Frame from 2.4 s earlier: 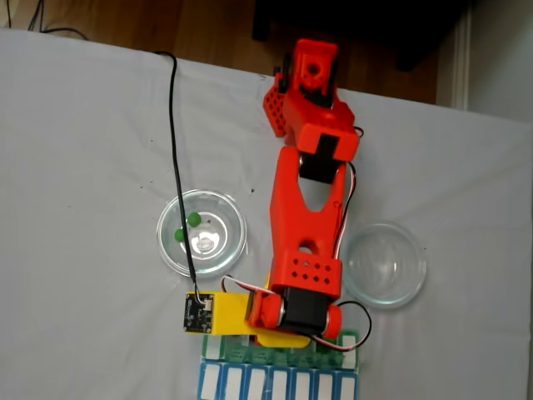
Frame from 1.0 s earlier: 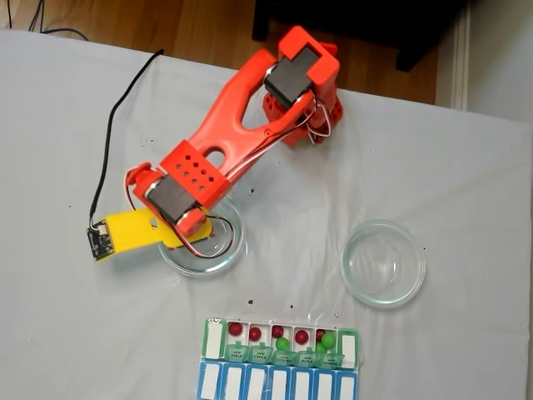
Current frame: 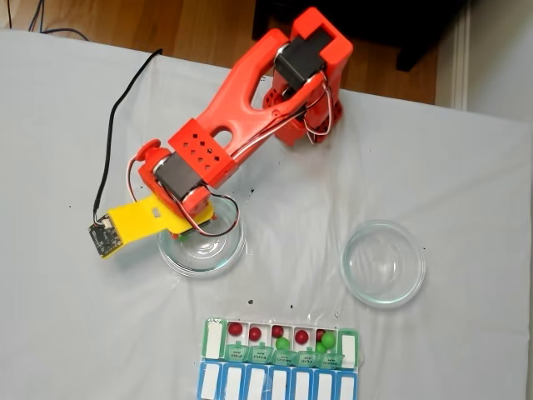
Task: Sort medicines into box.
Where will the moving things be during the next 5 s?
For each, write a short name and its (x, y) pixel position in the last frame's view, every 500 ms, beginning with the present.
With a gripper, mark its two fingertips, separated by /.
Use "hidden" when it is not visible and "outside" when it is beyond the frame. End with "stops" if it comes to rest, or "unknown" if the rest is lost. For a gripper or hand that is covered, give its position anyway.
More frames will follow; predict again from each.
red robot gripper: (192, 223)/(187, 214) (194, 227)/(188, 214) (196, 229)/(188, 213) stops

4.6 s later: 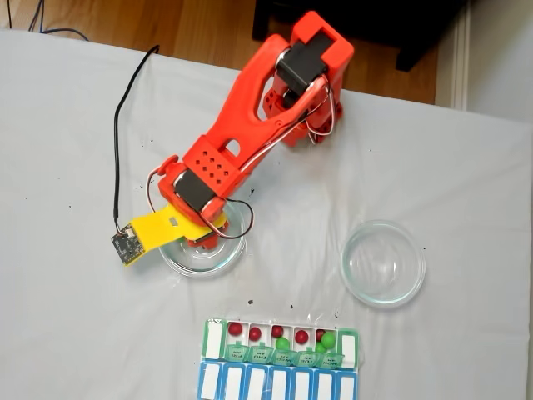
red robot gripper: (201, 230)/(192, 212) (200, 230)/(192, 212) (200, 228)/(192, 213) (198, 226)/(192, 213) (198, 225)/(192, 213) (202, 227)/(197, 215) (216, 254)/(213, 241) (230, 281)/(229, 268) (247, 300)/(247, 287) (259, 309)/(260, 296) (259, 318)/(259, 305)

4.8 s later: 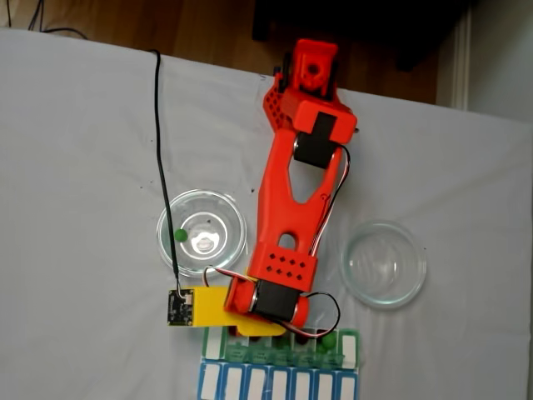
red robot gripper: (259, 314)/(260, 301) (258, 323)/(259, 311) (257, 330)/(258, 318) (258, 327)/(259, 315) (261, 329)/(261, 317) (261, 334)/(261, 322) (261, 335)/(262, 323) (263, 336)/(263, 323) (264, 336)/(265, 321) (267, 328)/(268, 313) (269, 327)/(271, 311)

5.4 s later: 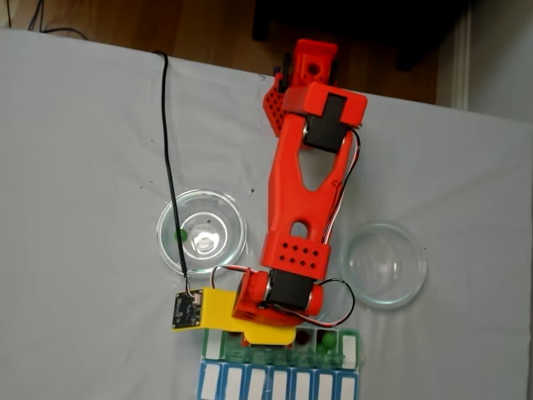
red robot gripper: (267, 333)/(269, 317) (270, 336)/(271, 320) (271, 338)/(273, 323) (268, 342)/(271, 327) (271, 335)/(273, 319) (268, 317)/(270, 302) (233, 292)/(235, 276) (205, 253)/(206, 238) (197, 242)/(198, 227) (194, 239)/(197, 223) (191, 239)/(195, 223)

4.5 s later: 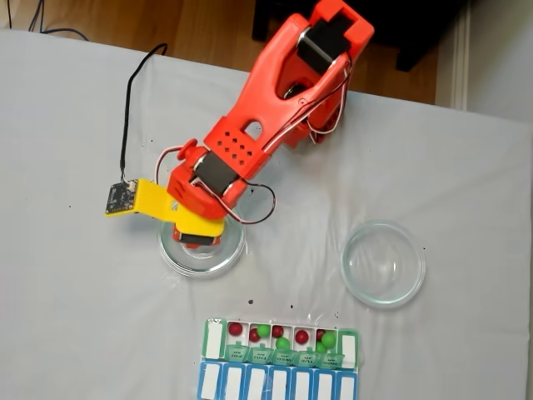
red robot gripper: (194, 239)/(197, 223) (191, 239)/(195, 223) (188, 239)/(193, 223) (186, 239)/(191, 223) (185, 240)/(190, 223) (185, 241)/(189, 224) (185, 241)/(189, 224) (184, 241)/(188, 223) stops

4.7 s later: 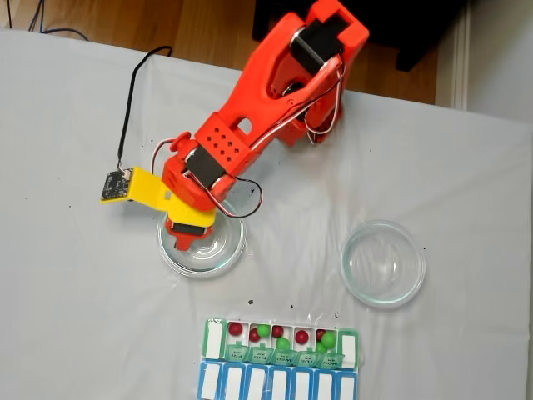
green round pill: hidden hidden hidden hidden hidden (176, 239) (178, 240) (182, 241) (187, 242) (203, 240) hidden
red robot gripper: (181, 243)/(186, 224) (181, 243)/(186, 224) (181, 243)/(186, 225) (181, 244)/(185, 226) (178, 246)/(183, 228) (177, 247)/(182, 229) (178, 244)/(183, 227) (182, 238)/(188, 220) (187, 233)/(192, 214) (187, 233)/(193, 213) (200, 236)/(205, 214)

